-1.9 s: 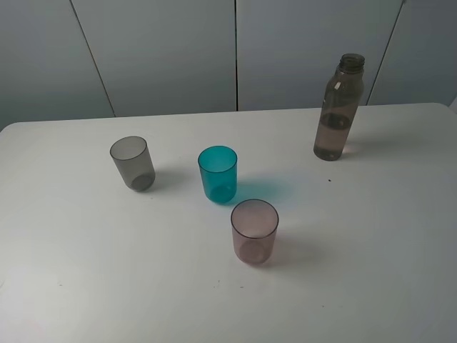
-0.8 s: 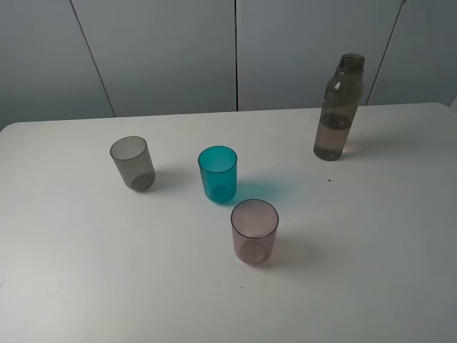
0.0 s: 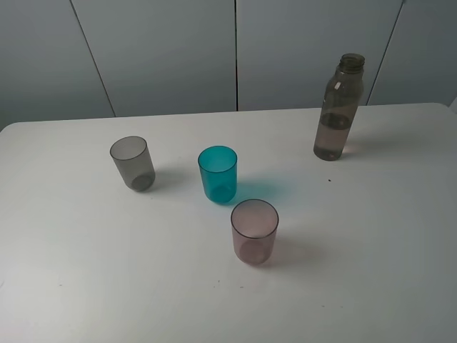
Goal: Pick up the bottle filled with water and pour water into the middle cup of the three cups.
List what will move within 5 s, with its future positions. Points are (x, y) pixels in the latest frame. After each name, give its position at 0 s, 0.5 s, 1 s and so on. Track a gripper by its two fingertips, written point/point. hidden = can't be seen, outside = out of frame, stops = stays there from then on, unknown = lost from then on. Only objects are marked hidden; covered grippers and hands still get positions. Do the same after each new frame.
black robot gripper: outside outside (423, 34)/(433, 19) (357, 127)/(368, 102) (342, 150)/(345, 128) (327, 155)/(330, 135) (325, 158)/(329, 141) (321, 153)/(331, 136) (315, 146)/(335, 128) (309, 138)/(339, 121) (307, 137)/(341, 119)

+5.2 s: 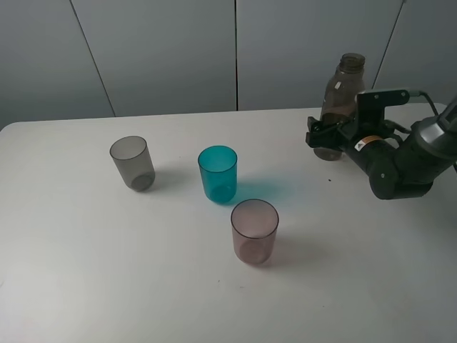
smoky translucent water bottle: (338, 109) (338, 109) (338, 109) (338, 109) (338, 109) (346, 85) (334, 71) (295, 95) (289, 112) (288, 120) (287, 128)
black robot gripper: (308, 137)/(342, 120) (306, 137)/(343, 121) (304, 136)/(345, 121) (306, 134)/(346, 122) (311, 129)/(346, 124) (316, 108)/(355, 102) (307, 99)/(348, 88) (283, 125)/(317, 101) (285, 138)/(313, 105) (288, 144)/(309, 109) (292, 150)/(305, 112)

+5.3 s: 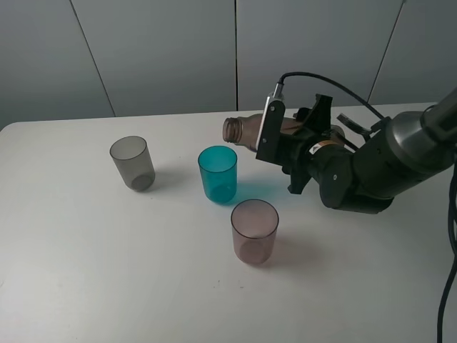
smoky translucent water bottle: (286, 134) (285, 131) (284, 129) (281, 127) (282, 127) (284, 122) (285, 117) (282, 113) (276, 109) (271, 105) (266, 104)
black robot gripper: (294, 154)/(303, 114) (295, 151)/(299, 111) (296, 148)/(295, 107) (296, 143)/(287, 104) (296, 142)/(286, 104) (297, 137)/(285, 99) (298, 133)/(284, 96) (296, 128)/(280, 92) (293, 124)/(274, 87) (290, 120)/(269, 83) (286, 118)/(264, 82)

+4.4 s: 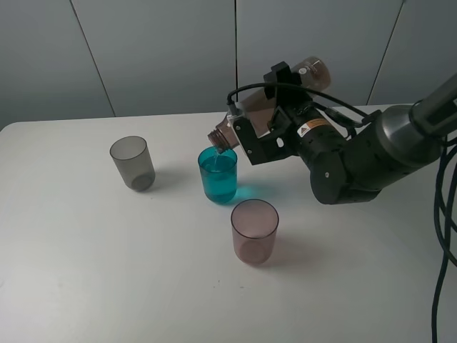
smoky translucent water bottle: (272, 106) (267, 104) (267, 104) (269, 96) (280, 85) (334, 76) (370, 89) (368, 111) (366, 112) (365, 114) (365, 116)
black robot gripper: (291, 121)/(270, 84) (286, 118)/(264, 82) (286, 118)/(264, 82) (286, 117)/(282, 75) (281, 114)/(303, 80) (311, 103)/(346, 89) (339, 111)/(375, 102) (339, 130)/(374, 119) (338, 131)/(372, 120) (345, 150)/(365, 135) (352, 169)/(358, 150)

